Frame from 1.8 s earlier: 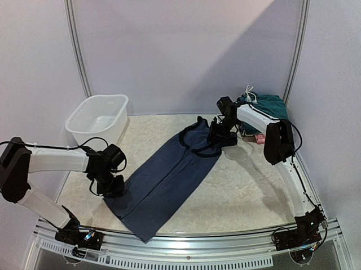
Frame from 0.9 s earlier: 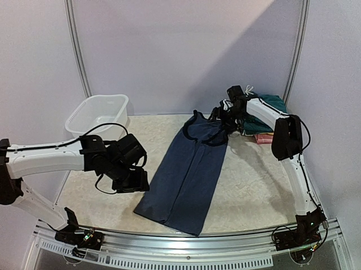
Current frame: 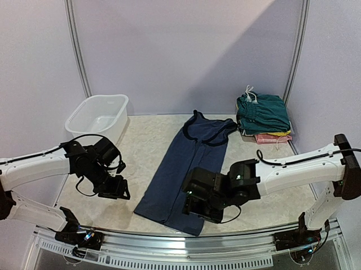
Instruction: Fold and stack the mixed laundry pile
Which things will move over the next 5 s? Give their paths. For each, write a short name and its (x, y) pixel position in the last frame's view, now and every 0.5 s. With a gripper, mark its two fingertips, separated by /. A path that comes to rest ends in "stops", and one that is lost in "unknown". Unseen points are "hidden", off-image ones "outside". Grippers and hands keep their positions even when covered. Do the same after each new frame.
navy printed tank top: (184, 175) (184, 175) (184, 175) (188, 174) (190, 175) (191, 176) (189, 179) (190, 179) (192, 174) (194, 169) (194, 165)
robot's left gripper: (118, 198)/(130, 198) (121, 199)/(132, 199) (124, 201)/(134, 201) (130, 207)/(140, 207) (136, 219)/(145, 221) (145, 221)/(147, 221) (143, 224)/(143, 224) (139, 218)/(139, 218) (142, 201)/(142, 201) (142, 190)/(142, 190) (149, 174)/(149, 174)
robot's right gripper: (183, 210)/(203, 216) (188, 230)/(202, 237) (190, 234)/(193, 236) (202, 238)/(202, 238) (206, 240)/(206, 240) (206, 240)/(206, 240) (200, 244)/(200, 244) (201, 242)/(201, 242) (201, 228)/(201, 228) (205, 218)/(205, 218) (212, 203)/(212, 203)

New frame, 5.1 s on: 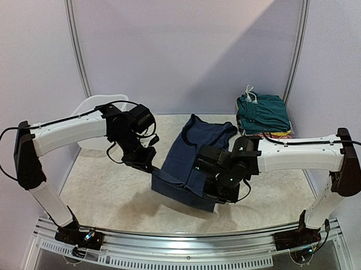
navy printed tank top: (193, 164) (194, 162) (194, 161) (194, 160) (194, 159) (195, 159) (195, 159) (195, 159) (189, 165) (185, 170) (184, 171)
robot's left gripper: (151, 172)/(151, 172) (159, 159)/(159, 159) (164, 157)/(164, 157) (166, 155)/(166, 155) (168, 155)/(168, 155) (159, 146)/(171, 147) (146, 164)/(156, 166) (150, 175)/(157, 175) (153, 189)/(153, 189) (137, 203)/(145, 204) (133, 208)/(144, 208)
robot's right gripper: (213, 200)/(213, 200) (219, 183)/(219, 183) (220, 182)/(220, 182) (221, 178)/(221, 178) (221, 178)/(221, 178) (215, 149)/(226, 153) (203, 175)/(215, 177) (206, 194)/(215, 197) (206, 199)/(214, 201) (214, 207)/(226, 210) (218, 214)/(231, 220)

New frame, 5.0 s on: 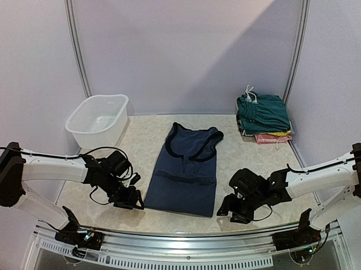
navy printed tank top: (184, 171) (184, 171) (184, 171) (184, 171) (184, 171) (184, 173) (183, 178) (185, 173) (187, 167) (185, 164) (186, 159)
robot's left gripper: (133, 208)/(144, 208) (138, 207)/(147, 207) (138, 206)/(147, 205) (140, 203)/(147, 202) (146, 206)/(146, 206) (144, 207)/(144, 207) (140, 211)/(140, 211) (141, 193)/(141, 193) (146, 163)/(146, 163) (148, 142)/(148, 142) (154, 136)/(154, 136)
robot's right gripper: (217, 214)/(231, 220) (206, 213)/(216, 219) (206, 214)/(212, 218) (207, 216)/(208, 217) (207, 217)/(207, 217) (212, 221)/(212, 221) (216, 220)/(216, 220) (226, 206)/(226, 206) (233, 169)/(233, 169) (221, 136)/(221, 136) (220, 135)/(220, 135)

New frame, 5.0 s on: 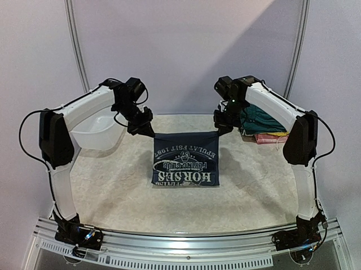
robot's left gripper: (154, 136)/(154, 136) (157, 136)/(157, 136) (161, 138)/(161, 137) (154, 124)/(164, 113) (167, 144)/(178, 140) (160, 172)/(171, 171) (153, 153)/(172, 161) (191, 163)/(202, 183) (206, 174)/(210, 190) (211, 177)/(212, 182) (206, 180)/(206, 180)
robot's right gripper: (220, 134)/(220, 134) (219, 141)/(219, 141) (215, 137)/(220, 139) (213, 116)/(223, 121) (204, 130)/(209, 132) (204, 143)/(208, 144) (208, 133)/(214, 135) (238, 138)/(253, 142) (257, 149)/(275, 157) (255, 153)/(274, 161) (244, 150)/(264, 159)

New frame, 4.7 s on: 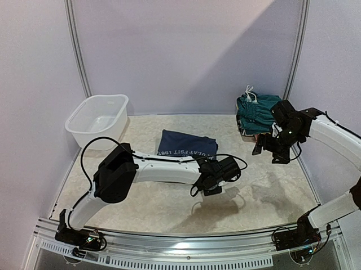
navy printed tank top: (186, 157) (184, 159) (183, 160) (182, 162) (182, 163) (182, 164) (183, 172) (190, 171) (208, 163) (228, 153) (241, 136)
robot's left gripper: (210, 180)/(210, 180) (204, 174)/(204, 174) (196, 172)/(196, 172) (195, 168)/(195, 168) (194, 162)/(194, 162) (194, 161)/(194, 161) (195, 178)/(197, 180) (190, 181)/(207, 198) (157, 174)/(177, 187) (134, 166)/(155, 178) (131, 161)/(154, 171)
robot's right gripper: (253, 153)/(272, 161) (236, 148)/(254, 159) (221, 155)/(237, 168) (210, 158)/(223, 171) (209, 158)/(219, 170) (210, 162)/(215, 169) (211, 160)/(211, 160) (212, 156)/(213, 157) (227, 143)/(228, 143) (240, 129)/(241, 129) (250, 109)/(251, 109)

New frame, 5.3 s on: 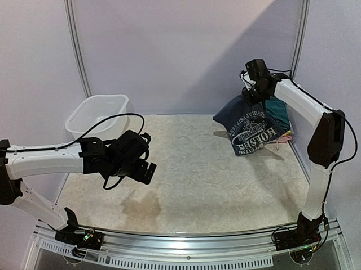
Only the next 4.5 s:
navy printed tank top: (249, 124) (254, 107) (259, 101) (262, 104) (264, 106) (263, 107) stops
robot's left gripper: (131, 161)/(154, 171) (130, 160)/(153, 170) (136, 164)/(157, 175) (143, 166)/(164, 178) (148, 165)/(168, 177) (149, 163)/(169, 175) (149, 150)/(171, 161) (172, 125)/(194, 129) (162, 142)/(183, 146) (143, 150)/(165, 153)
robot's right gripper: (253, 98)/(254, 97) (259, 78)/(260, 78) (271, 76)/(272, 75) (281, 90)/(282, 90) (287, 95)/(287, 95) (285, 92)/(292, 95) (286, 80)/(297, 86) (268, 79)/(280, 85) (242, 90)/(254, 93) (248, 96)/(254, 97)

